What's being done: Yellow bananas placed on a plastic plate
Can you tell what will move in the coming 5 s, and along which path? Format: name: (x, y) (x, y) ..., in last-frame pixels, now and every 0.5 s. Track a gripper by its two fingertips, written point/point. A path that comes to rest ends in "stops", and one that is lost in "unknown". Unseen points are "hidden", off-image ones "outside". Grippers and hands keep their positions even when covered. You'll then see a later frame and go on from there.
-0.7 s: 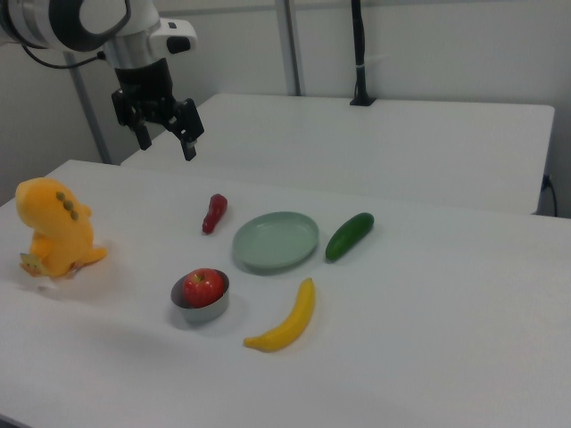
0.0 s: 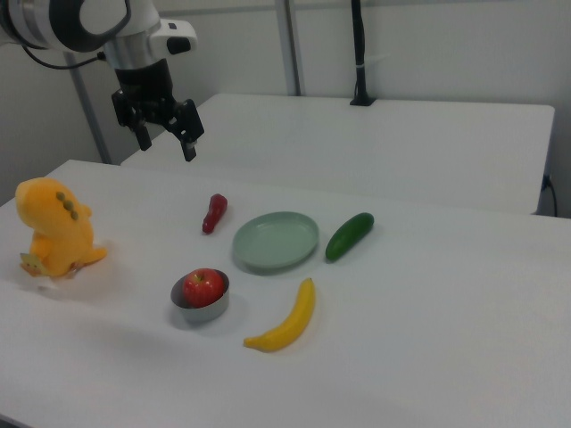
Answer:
yellow banana: (290, 325) (290, 325) (290, 325) (290, 325) (290, 325) (290, 325) (290, 325) (290, 325) (293, 323) (298, 313) (304, 268)
gripper: (191, 159)/(150, 150) (189, 172)/(149, 162) (184, 204)/(141, 194) (184, 239)/(142, 227) (204, 270)/(163, 257) (259, 295)/(221, 281) (301, 297)/(264, 283) (317, 317)/(280, 303) (310, 325)/(294, 319) (310, 322)/(298, 317) (321, 282)/(309, 277)

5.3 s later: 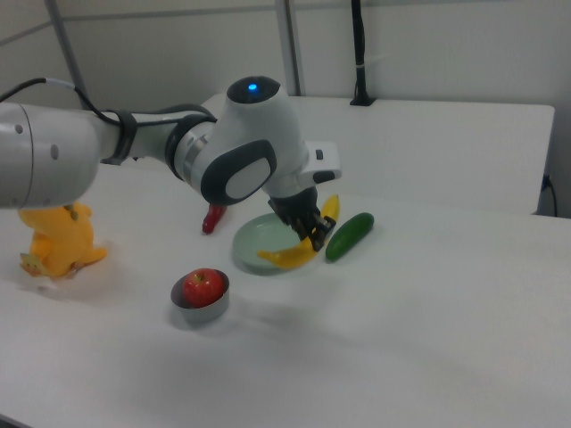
yellow banana: (308, 243) (300, 237) (292, 231) (284, 237) (279, 244) stops
gripper: (320, 249)/(308, 243) (307, 224)/(296, 217) (300, 234)/(291, 228) (288, 235)/(278, 229) (292, 242)/(272, 228) (291, 213)/(261, 194) (261, 221)/(230, 203) (225, 207)/(200, 190) (179, 177)/(151, 164) (157, 170)/(121, 159) (184, 167)/(142, 161)

